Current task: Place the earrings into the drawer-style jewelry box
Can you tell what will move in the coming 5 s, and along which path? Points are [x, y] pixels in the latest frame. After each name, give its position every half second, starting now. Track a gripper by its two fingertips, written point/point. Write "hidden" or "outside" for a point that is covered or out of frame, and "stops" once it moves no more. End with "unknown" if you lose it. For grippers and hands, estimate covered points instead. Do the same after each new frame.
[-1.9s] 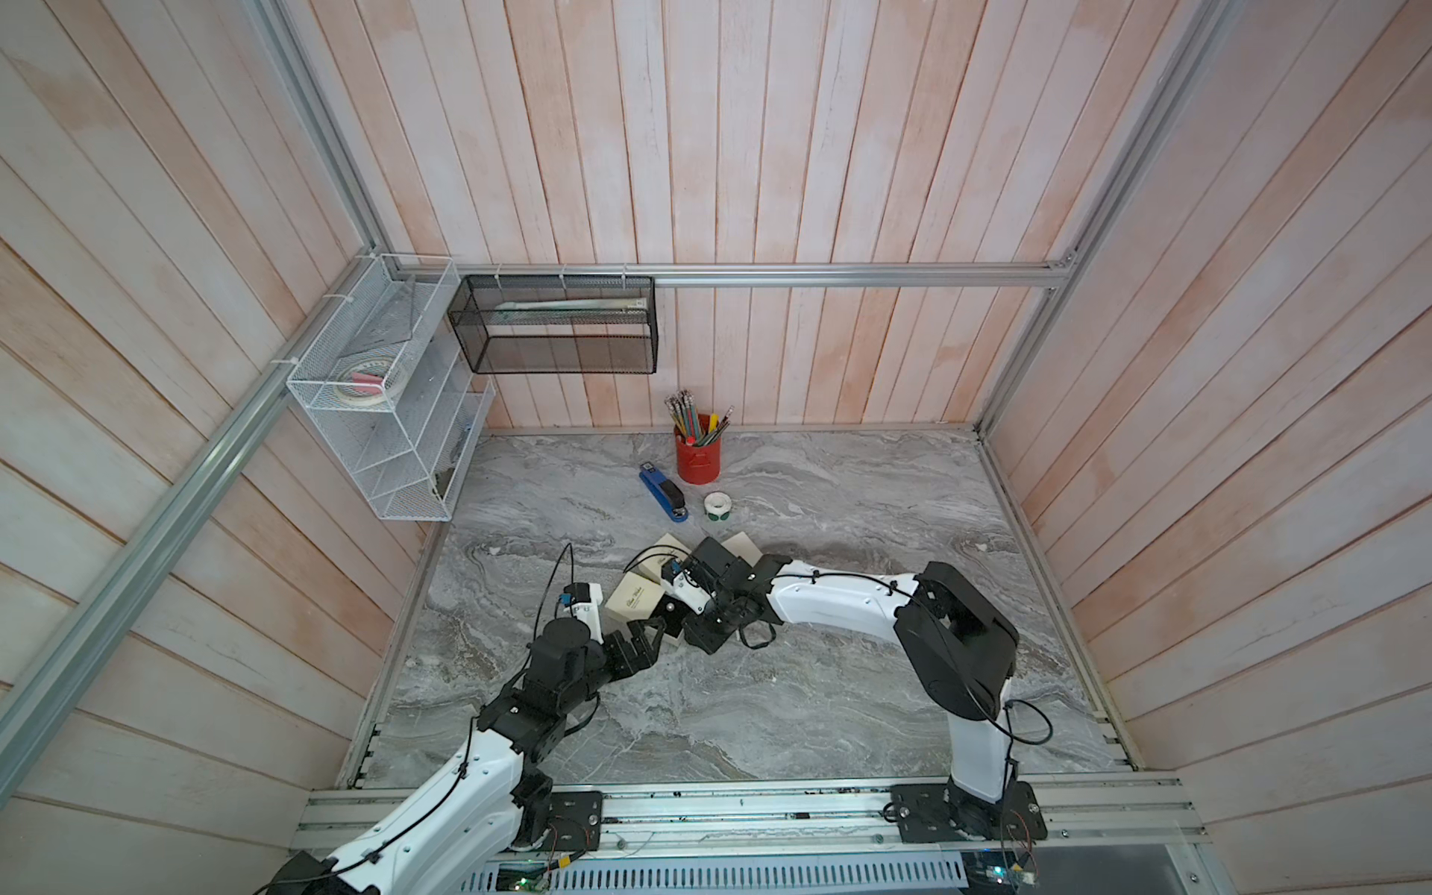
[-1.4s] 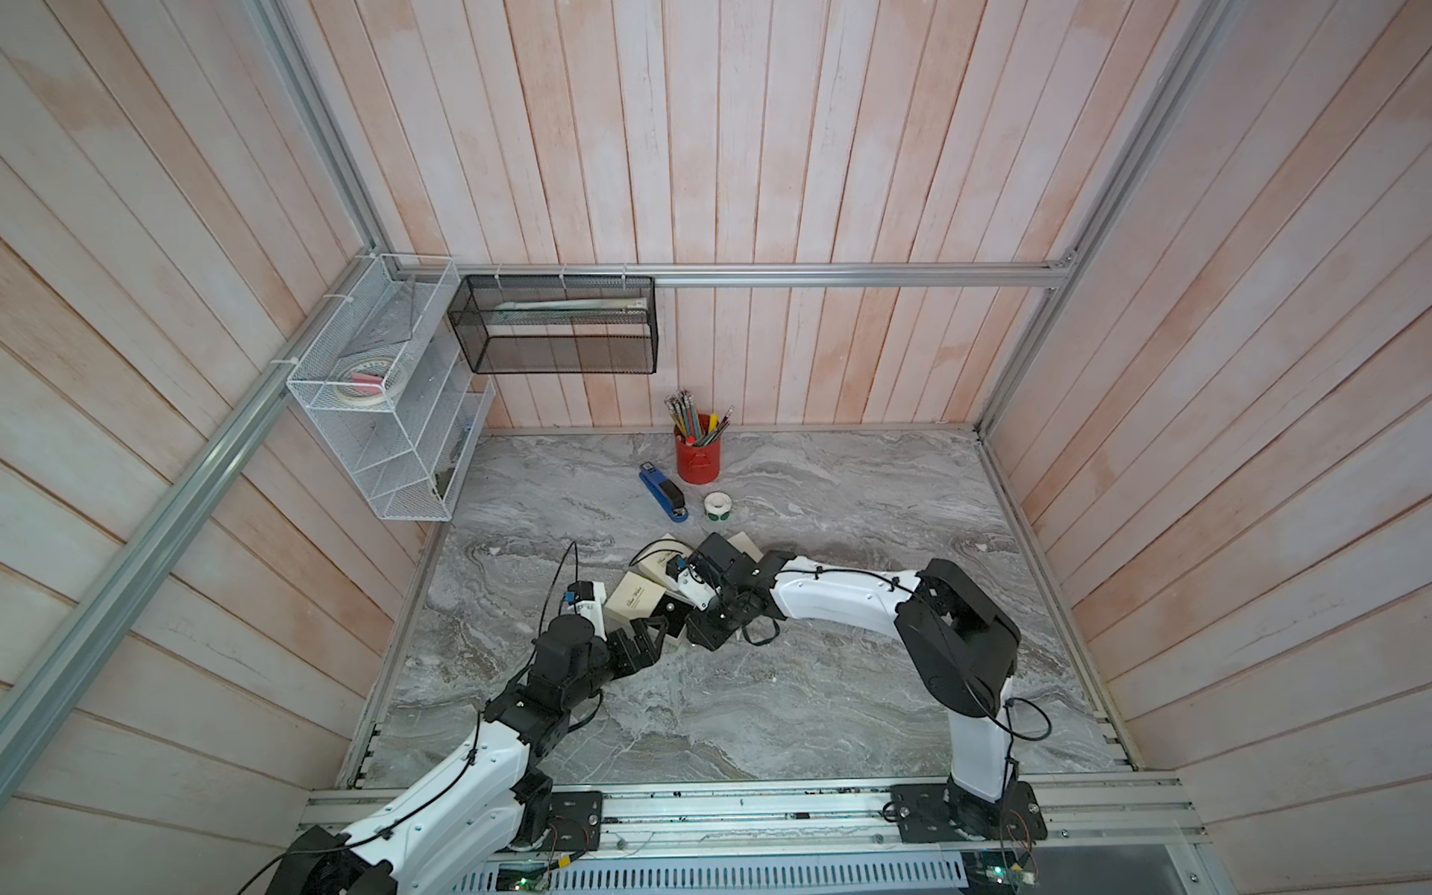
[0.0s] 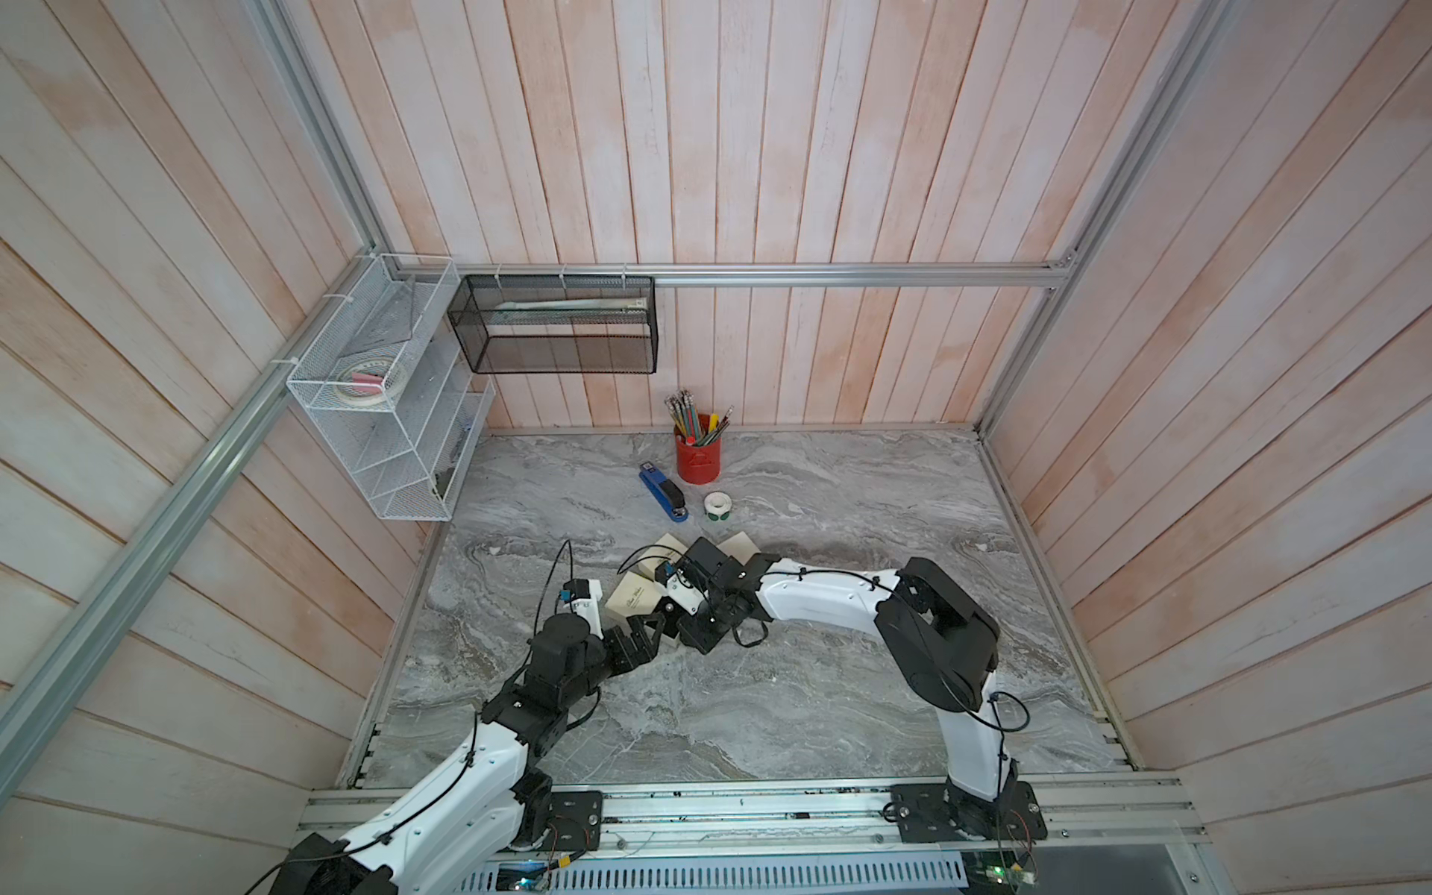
robot's left gripper: [623, 633]/[662, 619] [624, 633]/[663, 619] [624, 632]/[663, 618] [624, 632]/[662, 618] [624, 632]/[663, 618] [621, 631]/[660, 617] [629, 631]/[667, 620] [637, 633]/[673, 624] [601, 610]/[635, 590] [610, 571]/[642, 560] [627, 579]/[653, 574]
robot's right gripper: [684, 641]/[694, 631] [685, 642]/[696, 631] [691, 644]/[702, 632] [695, 645]/[705, 634] [698, 642]/[705, 635] [707, 647]/[712, 642] [717, 637]/[721, 632] [707, 643]/[710, 638] [705, 614]/[708, 609] [716, 613]/[719, 608] [720, 615]/[724, 610]

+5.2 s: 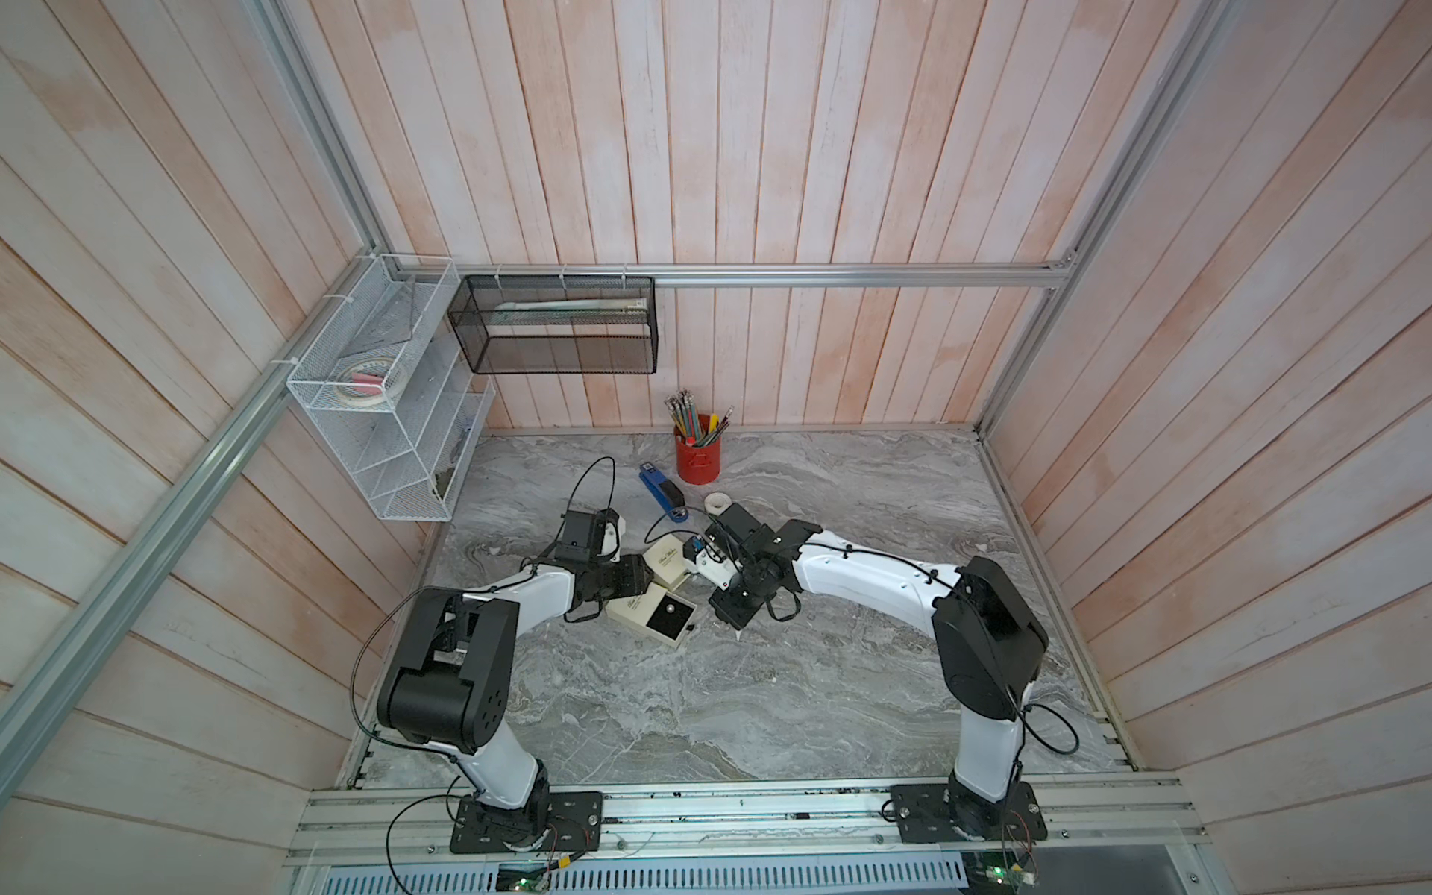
cream drawer jewelry box: [651, 611] [656, 626] [670, 649] [688, 665] [702, 671] stops
tiny white earring: [669, 611] [674, 624] [688, 647] [706, 662] hidden hidden hidden hidden hidden hidden hidden
robot's left gripper: [628, 580]/[653, 576] [634, 590]/[659, 588] [643, 620]/[669, 615] [652, 640]/[682, 632] [667, 668]/[696, 660] stops
robot's right gripper: [720, 615]/[724, 610] [721, 613]/[725, 609] [724, 618]/[727, 613] [729, 637]/[733, 633] [737, 658]/[742, 654] [739, 680]/[745, 677] [739, 683]/[744, 679] [738, 683]/[743, 680] [735, 682]/[740, 678] stops

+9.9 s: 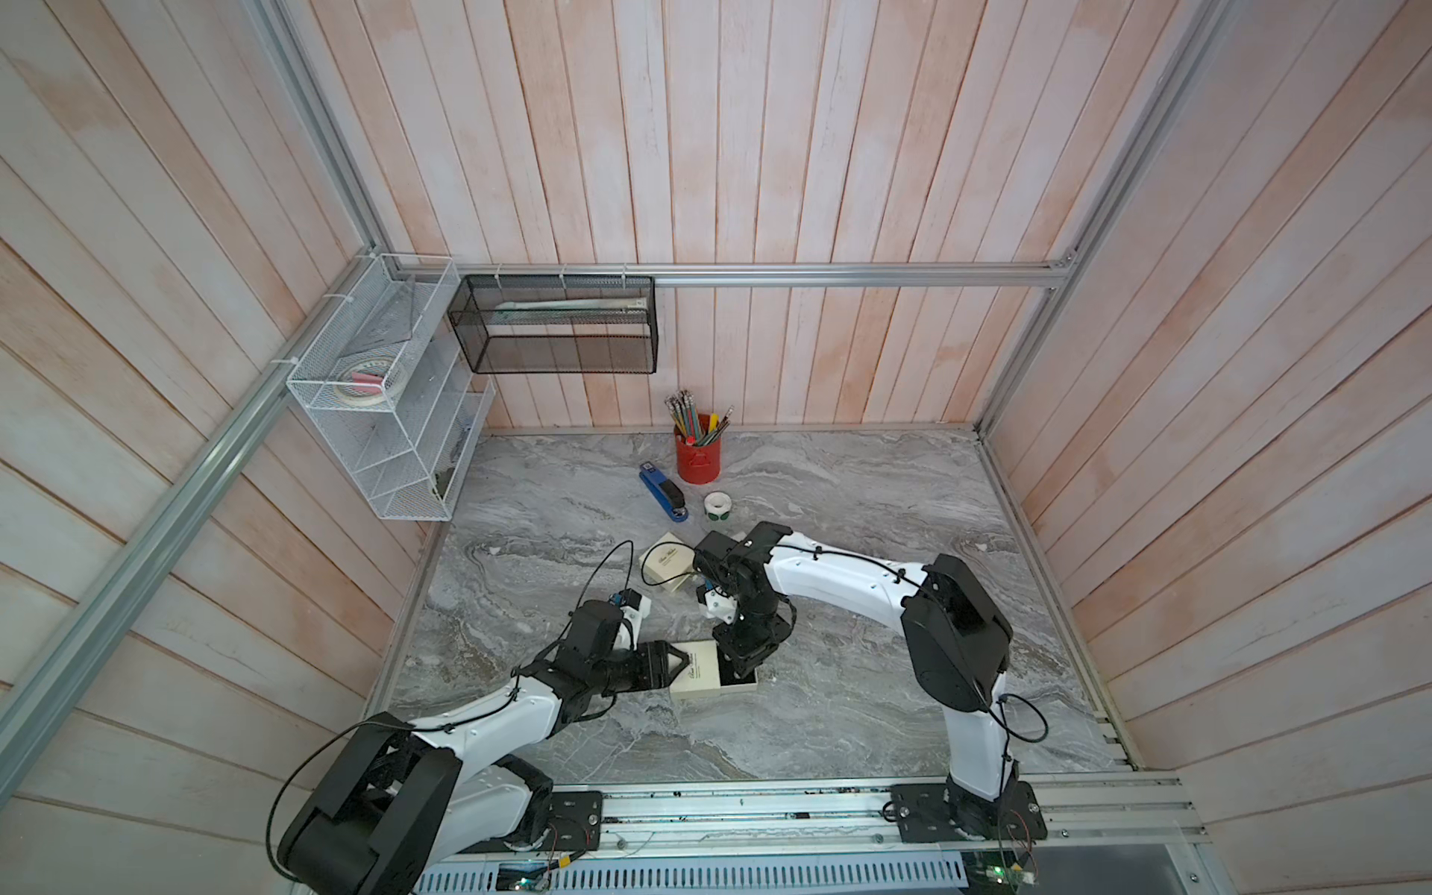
cream drawer jewelry box: [714, 665] [714, 665] [712, 666] [712, 667] [713, 667] [714, 667] [711, 666] [700, 665] [689, 665] [652, 640] [615, 613]
robot's left gripper: [663, 665]/[688, 661] [665, 668]/[688, 665] [666, 669]/[690, 666] [667, 669]/[690, 666] [666, 667]/[691, 664] [654, 662]/[688, 658] [671, 668]/[698, 666] [674, 663]/[699, 661] [667, 659]/[693, 656] [629, 633]/[653, 622] [592, 610]/[615, 596]
robot's right gripper: [741, 674]/[748, 670] [745, 675]/[747, 674] [742, 676]/[744, 674] [737, 674]/[739, 672] [728, 669]/[734, 666] [770, 649]/[775, 647] [758, 656]/[760, 655] [730, 659]/[732, 658] [715, 661]/[718, 660] [675, 633]/[678, 632] [636, 602]/[639, 601]

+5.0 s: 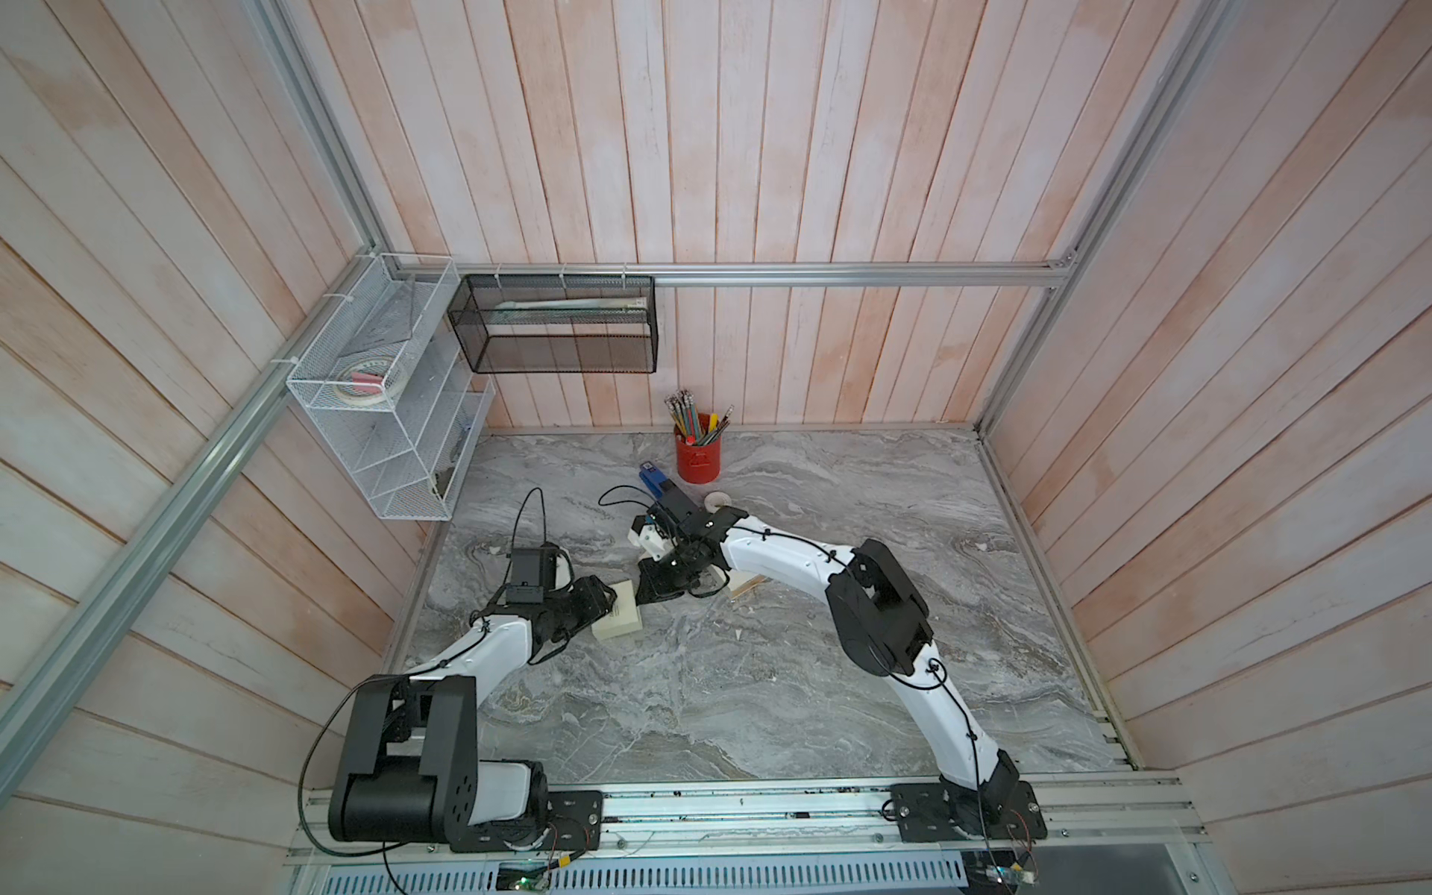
cream drawer jewelry box: hidden hidden [667, 562] [670, 564] [672, 576] [668, 609] [673, 625] stops
robot's left gripper: [592, 610]/[615, 596] [557, 594]/[587, 574] [609, 531]/[644, 522] [650, 530]/[690, 527] [661, 545]/[692, 544] [657, 588]/[690, 587] [653, 616]/[695, 611] [642, 621]/[671, 615] stops
robot's right gripper: [636, 602]/[639, 601] [624, 582]/[633, 580] [706, 547]/[720, 545] [755, 548]/[769, 548] [758, 550]/[772, 550] [758, 550]/[772, 550] [746, 587]/[758, 584] [718, 628]/[728, 621] [706, 630]/[715, 623] [702, 637]/[709, 631] [697, 646]/[705, 638]

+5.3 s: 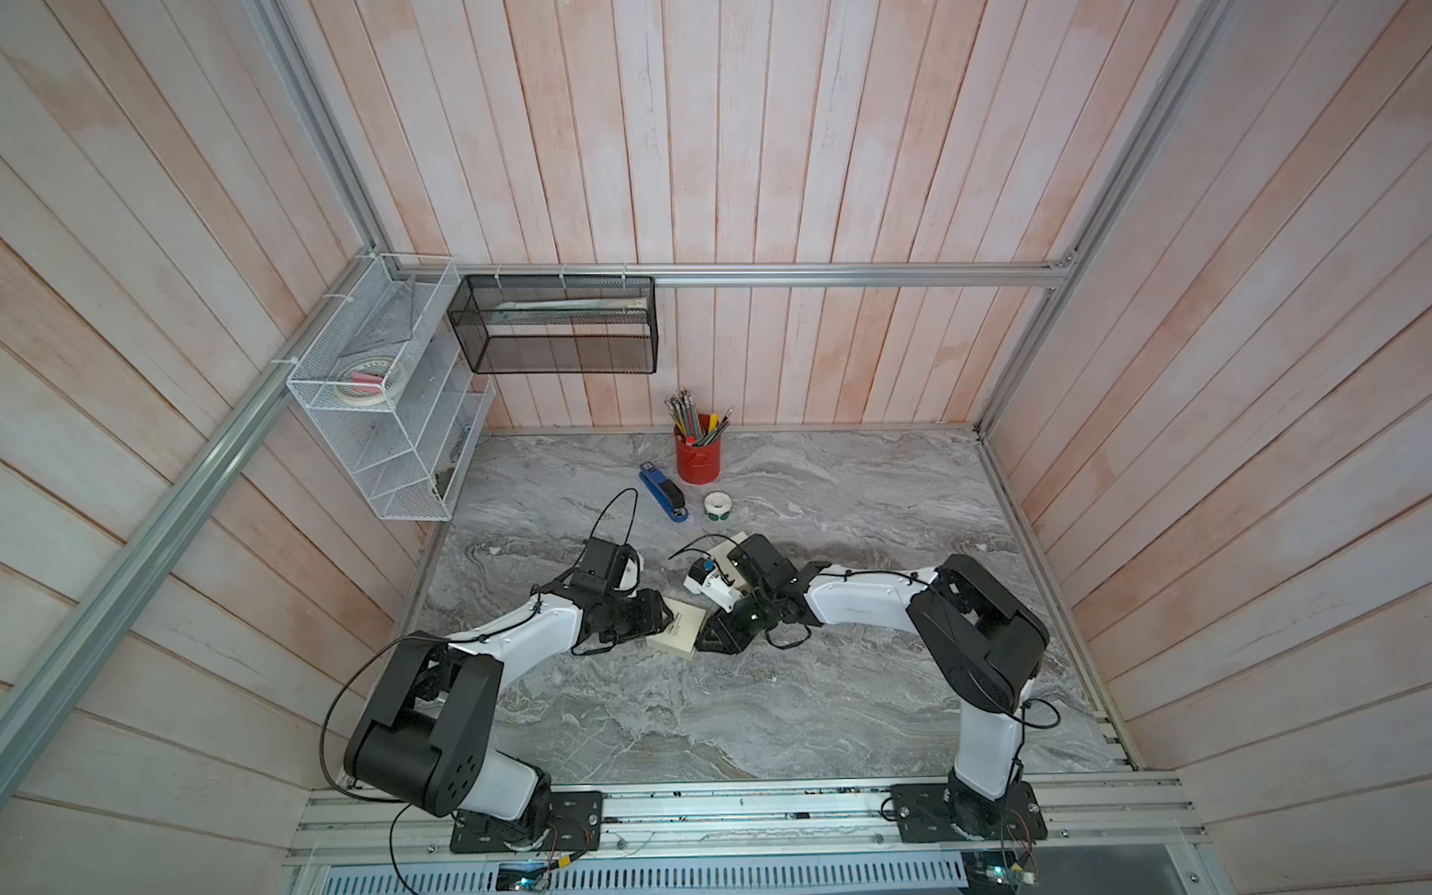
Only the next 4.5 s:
robot's left gripper: [648, 625]/[672, 619] [648, 625]/[672, 619] [638, 623]/[662, 616] [629, 622]/[653, 615] [629, 622]/[654, 615] [630, 622]/[654, 615] [627, 620]/[651, 614] [594, 601]/[633, 590] [593, 589]/[636, 578] [594, 578]/[642, 562]
robot's right gripper: [697, 647]/[705, 639] [698, 641]/[704, 636] [690, 630]/[691, 630] [684, 631]/[685, 630] [698, 639]/[698, 639] [712, 647]/[712, 646] [715, 648]/[716, 648] [708, 638]/[708, 638] [696, 635]/[697, 635] [705, 616]/[712, 610]

